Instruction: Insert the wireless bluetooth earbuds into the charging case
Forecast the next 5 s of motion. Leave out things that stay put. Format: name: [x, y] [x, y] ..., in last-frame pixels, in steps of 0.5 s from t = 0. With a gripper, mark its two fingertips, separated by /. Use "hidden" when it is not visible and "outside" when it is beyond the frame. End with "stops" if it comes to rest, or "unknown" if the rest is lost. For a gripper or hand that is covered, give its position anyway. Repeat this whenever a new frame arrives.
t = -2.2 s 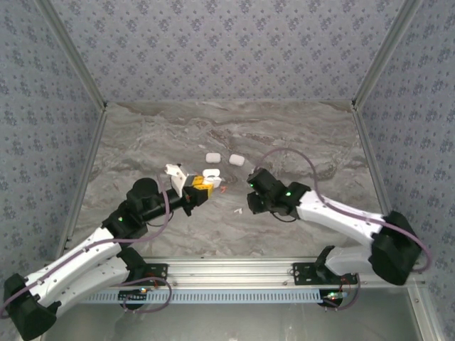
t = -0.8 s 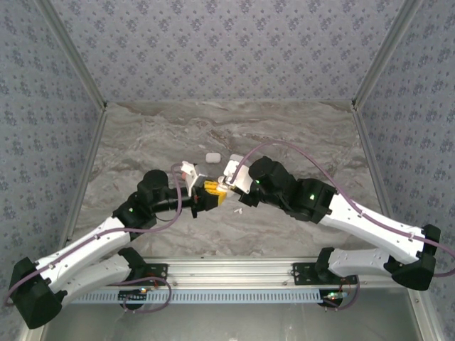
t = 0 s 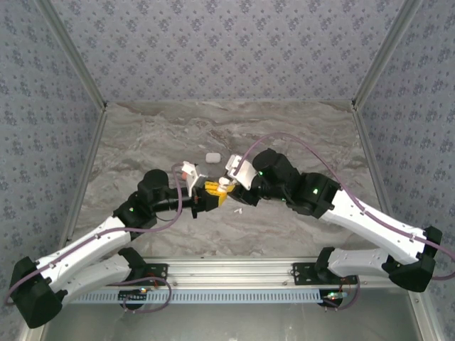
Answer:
white charging case: [227, 187] [222, 182] [216, 178] [211, 179] [210, 180] [210, 180] [212, 181] [218, 185] [221, 187] stops
white earbud: [225, 185] [221, 182] [216, 180] [212, 181] [211, 182] [211, 182] [213, 183] [217, 186] [219, 188] hidden hidden
white earbud: [239, 211] [239, 211] [239, 211] [239, 211] hidden hidden hidden [225, 182] [221, 184] [217, 187] [218, 187]
robot's left gripper: [225, 191]/[226, 194] [225, 186]/[226, 190] [213, 181]/[215, 185] [208, 184]/[211, 187] [208, 185]/[211, 188] [208, 185]/[211, 188] [209, 185]/[211, 188] [217, 191]/[219, 194] stops
robot's right gripper: [228, 188]/[234, 176] [243, 169]/[258, 154] [251, 189]/[266, 187] [241, 209]/[254, 207] [238, 209]/[248, 208] [239, 209]/[244, 208] [243, 191]/[249, 190] [238, 177]/[243, 173] [222, 186]/[226, 181] [221, 187]/[225, 182] [214, 193]/[220, 181]

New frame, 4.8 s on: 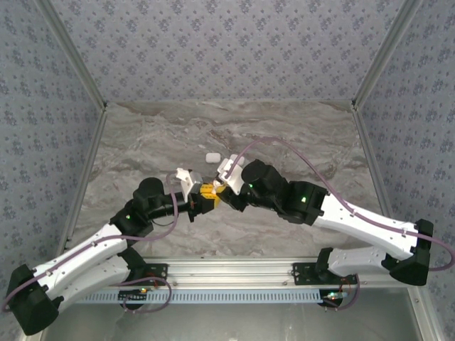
white charging case: [222, 188] [222, 186] [221, 183] [223, 183] [226, 183] [227, 184] [227, 185] [200, 161] [198, 159] stops
robot's left gripper: [219, 192]/[221, 195] [220, 192]/[221, 195] [219, 186]/[220, 189] [221, 186]/[223, 190] [224, 189]/[226, 193] [226, 188]/[227, 191] [225, 186]/[227, 190] [197, 163]/[201, 164] [193, 157]/[196, 156] [193, 157]/[199, 156] [187, 155]/[198, 153]
robot's right gripper: [218, 190]/[223, 182] [226, 180]/[237, 165] [258, 179]/[281, 176] [245, 177]/[258, 173] [223, 185]/[232, 179] [223, 186]/[231, 177] [233, 179]/[251, 170] [269, 187]/[294, 190] [267, 189]/[291, 193] [268, 191]/[292, 195] [267, 193]/[291, 196]

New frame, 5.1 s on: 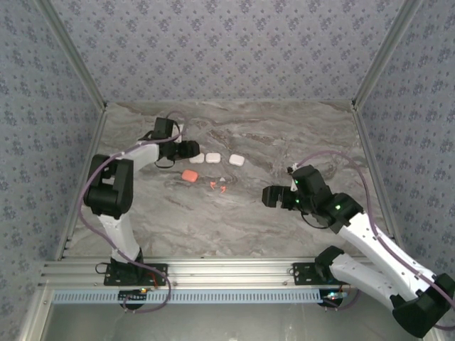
pink charging case: [189, 175] [189, 175] hidden hidden hidden hidden [220, 174] [226, 173] [224, 176] [223, 175] [222, 167]
robot's left gripper: [186, 153]/[198, 151] [158, 153]/[178, 150] [138, 183]/[158, 170] [133, 189]/[152, 175] [134, 191]/[152, 176] [145, 186]/[159, 175] [180, 170]/[187, 168] [213, 173]/[218, 174] [223, 177]/[226, 178] [224, 177]/[225, 178] [219, 167]/[220, 169]
robot's right gripper: [266, 194]/[290, 196] [238, 187]/[262, 180] [194, 183]/[212, 167] [187, 185]/[200, 169] [187, 186]/[195, 176] [202, 187]/[208, 179] [225, 180]/[231, 170] [231, 184]/[236, 173] [229, 184]/[234, 173] [228, 185]/[234, 173] [234, 187]/[250, 162]

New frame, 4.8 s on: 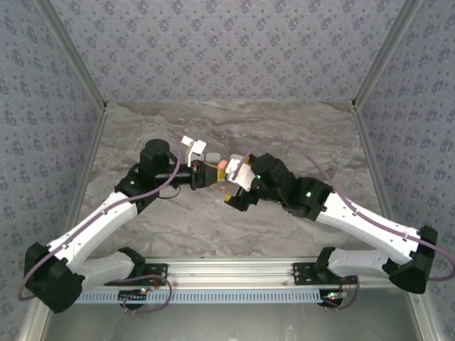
pink charging case: [223, 169] [218, 162] [217, 161] [217, 159] [211, 159] [206, 162] [201, 165] [196, 169] [197, 170] stops
robot's left gripper: [223, 172]/[225, 173] [215, 164]/[217, 166] [214, 162]/[215, 164] [214, 161]/[215, 164] [209, 163]/[211, 166] [196, 172]/[198, 175] [194, 173]/[196, 176] [194, 174]/[196, 177] [194, 175]/[196, 177] [194, 175]/[196, 177] [197, 176]/[199, 179]
robot's right gripper: [227, 193]/[241, 166] [230, 178]/[246, 159] [224, 166]/[240, 150] [224, 154]/[239, 141] [235, 149]/[250, 136] [231, 178]/[243, 176] [220, 180]/[228, 178] [219, 186]/[228, 184] [219, 188]/[226, 186] [221, 187]/[226, 187] [234, 169]/[238, 167]

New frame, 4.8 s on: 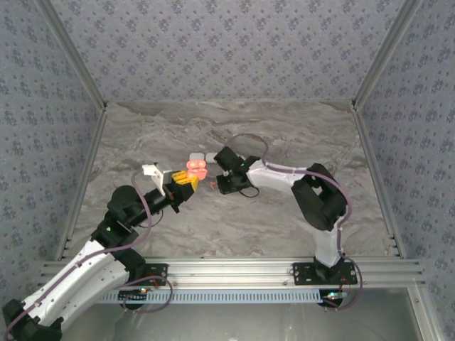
pink charging case: [197, 170] [203, 172] [210, 174] [215, 176] [216, 176] [217, 177] [197, 172] [194, 172] stops
pink earbud: hidden hidden hidden [219, 172] [219, 175] [220, 178] [202, 172] [199, 173] stops
robot's left gripper: [194, 175]/[196, 177] [203, 177]/[205, 180] [212, 180]/[214, 183] [212, 179]/[214, 182] [213, 180]/[214, 184] [213, 181]/[214, 184] [197, 175]/[199, 178] [189, 178]/[191, 181] stops
robot's right gripper: [224, 187]/[228, 186] [240, 159]/[244, 156] [227, 166]/[230, 160] [222, 170]/[225, 165] [220, 176]/[223, 170] [219, 178]/[225, 165] [237, 161]/[250, 155] [209, 180]/[220, 175] [204, 183]/[213, 178] [207, 186]/[214, 181] [211, 188]/[216, 184]

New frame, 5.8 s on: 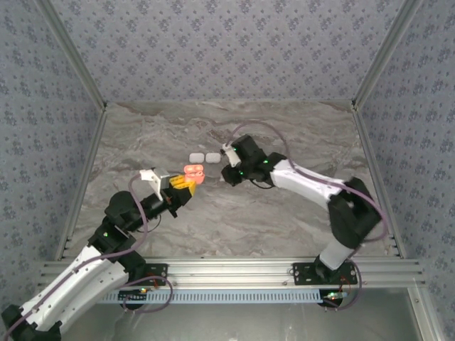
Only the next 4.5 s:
pink charging case: [194, 175] [205, 174] [209, 174] [208, 174] [208, 174] [208, 175] [208, 175] [209, 174] [210, 173] [213, 175]
pink earbud: [199, 175] [210, 175] hidden hidden hidden hidden hidden hidden hidden hidden
pink earbud: hidden [220, 165] [211, 167] [207, 169] [205, 170] [205, 173] [205, 175] [205, 175] [205, 175] hidden
robot's left gripper: [192, 179]/[195, 182] [205, 177]/[207, 180] stops
robot's right gripper: [224, 175]/[228, 173] [232, 161]/[235, 158] [213, 169]/[217, 165] [207, 170]/[210, 166] [209, 170]/[212, 167] [207, 175]/[211, 170] [213, 168]/[225, 154] [213, 174]/[224, 164] [206, 180]/[214, 168] [222, 173]/[241, 162]

